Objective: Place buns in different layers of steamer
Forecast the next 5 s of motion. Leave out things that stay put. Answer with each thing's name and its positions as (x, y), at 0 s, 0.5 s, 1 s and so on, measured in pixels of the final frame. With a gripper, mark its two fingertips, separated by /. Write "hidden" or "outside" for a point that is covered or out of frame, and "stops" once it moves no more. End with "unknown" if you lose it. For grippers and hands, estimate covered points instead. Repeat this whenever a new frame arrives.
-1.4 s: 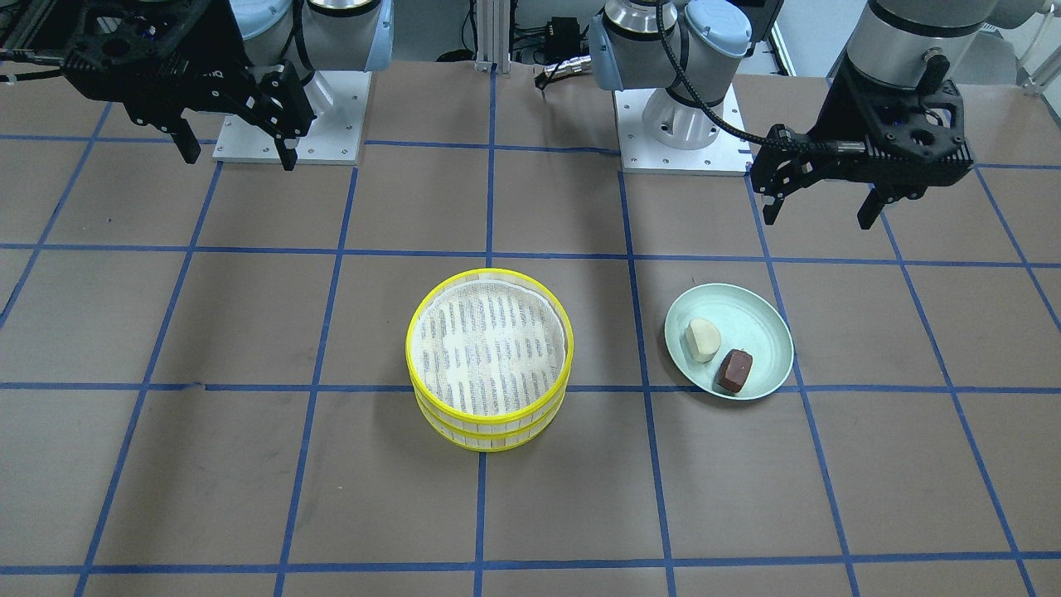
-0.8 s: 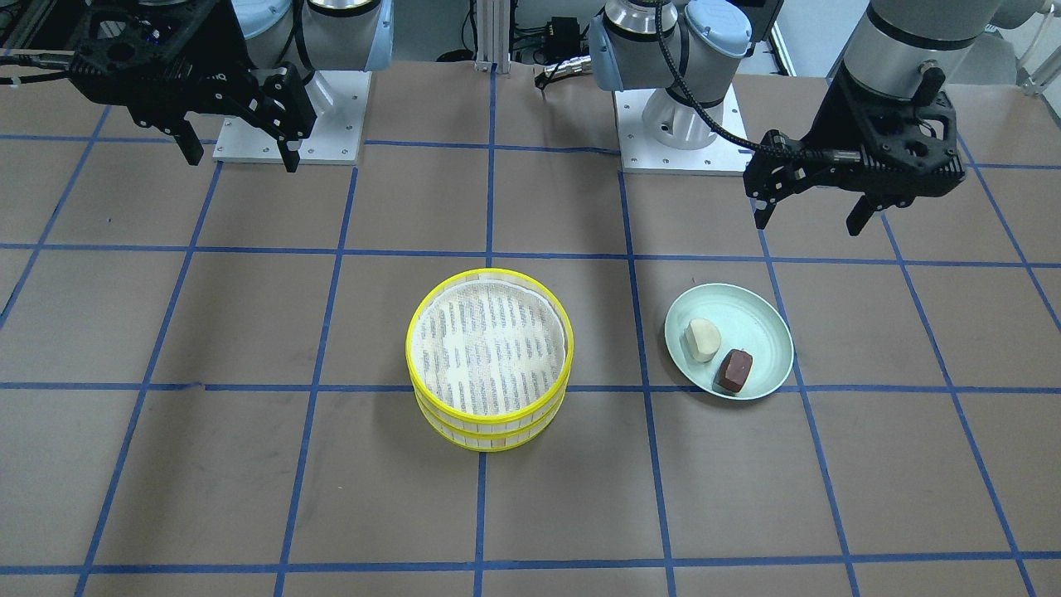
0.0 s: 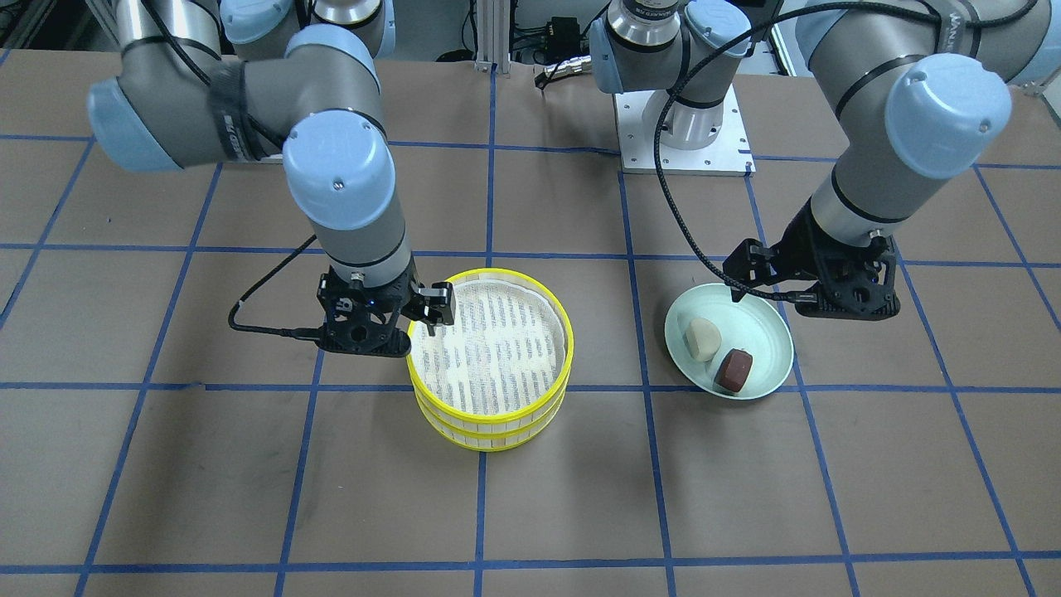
yellow-rimmed steamer layer: (489, 352) (472, 343) (455, 334) (400, 284) (313, 198) (311, 192) (309, 185) (309, 183) (309, 183) (310, 187) (390, 292)
white bun: (703, 338) (703, 338) (703, 338) (703, 338) (701, 339) (680, 344) (659, 349) (611, 369) (544, 399) (482, 426) (482, 426)
robot's left gripper: (806, 299)/(736, 296) (769, 323)/(709, 322) (742, 329)/(687, 330) (728, 336)/(681, 338) (710, 337)/(694, 338) (731, 342)/(726, 342) (708, 342)/(705, 344) (579, 361)/(576, 362) (516, 371)/(498, 374) (550, 372)/(497, 382) (688, 393)/(626, 400)
robot's right gripper: (429, 327)/(365, 322) (426, 350)/(399, 348) (400, 345)/(394, 344) (293, 275)/(286, 275) (215, 177)/(207, 176) (208, 164)/(200, 163) (209, 164)/(201, 163) (208, 164)/(200, 163) (209, 164)/(201, 163) (212, 170)/(205, 169) (281, 283)/(274, 283)

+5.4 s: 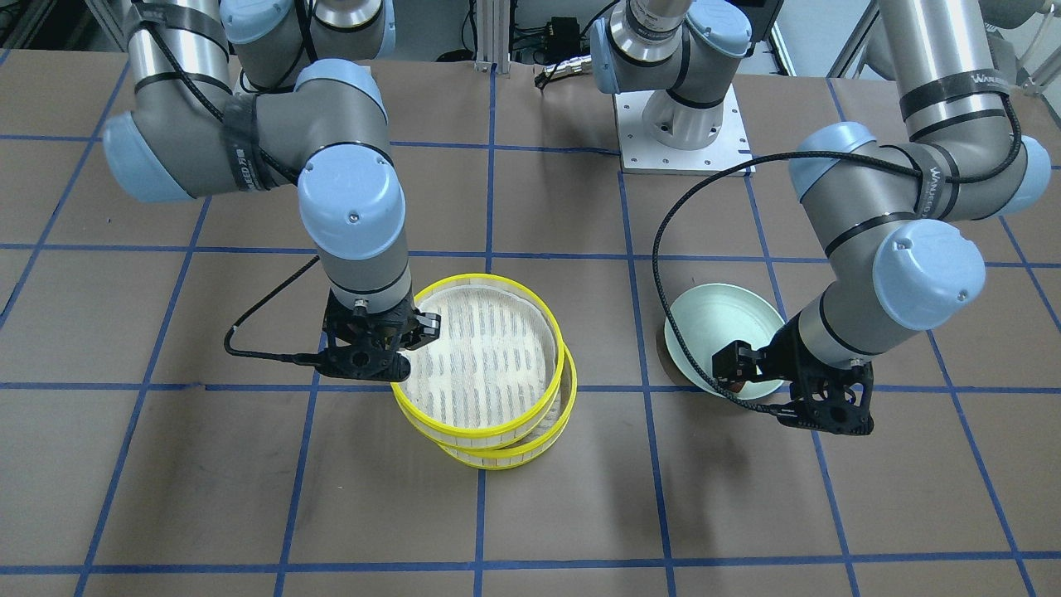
yellow-rimmed steamer layer: (477, 358) (489, 362) (501, 366) (501, 367) (497, 369) (493, 370) (496, 367) (495, 366) stops
brown bun: hidden hidden (734, 368) (743, 366) (754, 363) (766, 360) (691, 347) (628, 338) (575, 332) (531, 331) (500, 336)
robot's left gripper: (787, 392)/(722, 383) (774, 377)/(718, 355) (754, 372)/(707, 350) (737, 367)/(725, 362) (760, 371)/(752, 368) (769, 352)/(763, 352) (706, 337)/(701, 337) (605, 327)/(600, 328) (555, 320)/(550, 321) (539, 320)/(525, 322) (559, 318)/(503, 325)
robot's right gripper: (392, 352)/(386, 352) (424, 363)/(418, 362) (426, 366)/(420, 365) (425, 366)/(419, 366) (409, 373)/(403, 372) (412, 370)/(406, 370) (413, 366)/(407, 366) (416, 363)/(410, 363) (409, 362)/(403, 362) (422, 353)/(379, 352) (388, 265)/(304, 259)

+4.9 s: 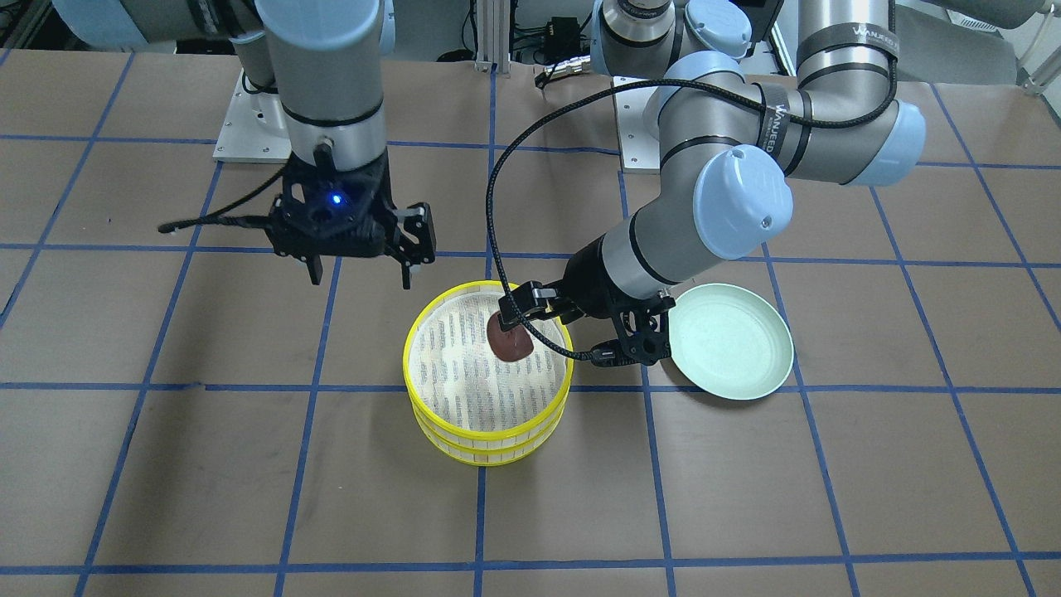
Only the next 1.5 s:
brown bun: (509, 337) (468, 334) (441, 332) (441, 332)
robot's left gripper: (556, 319)/(505, 324) (570, 319)/(511, 326) (690, 319)/(622, 321) (842, 270)/(764, 267)
robot's right gripper: (404, 287)/(322, 283) (339, 202)/(249, 192) (289, 199)/(202, 186) (286, 185)/(198, 177)

